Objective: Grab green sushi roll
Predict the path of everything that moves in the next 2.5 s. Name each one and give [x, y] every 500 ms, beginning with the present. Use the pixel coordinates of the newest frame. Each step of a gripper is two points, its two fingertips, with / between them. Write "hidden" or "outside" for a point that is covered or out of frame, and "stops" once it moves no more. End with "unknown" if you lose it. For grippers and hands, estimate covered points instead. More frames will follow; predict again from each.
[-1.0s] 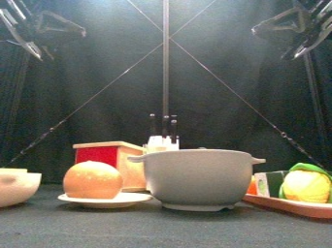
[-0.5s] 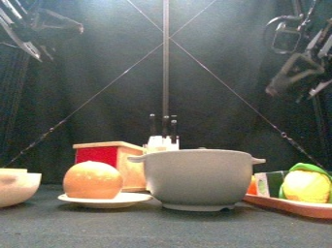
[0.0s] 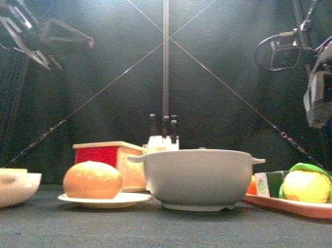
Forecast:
green sushi roll: [292, 185] [292, 185] [292, 185] [292, 185] [289, 170] [284, 148]
robot's left gripper: [89, 41]/[89, 41] [90, 44]/[90, 44] [92, 47]/[88, 40] [93, 50]/[89, 42] stops
robot's right gripper: [313, 116]/[313, 116] [323, 129]/[302, 148] [325, 151]/[300, 164] [323, 177]/[298, 182] [316, 172]/[297, 176] [295, 123]/[279, 135]

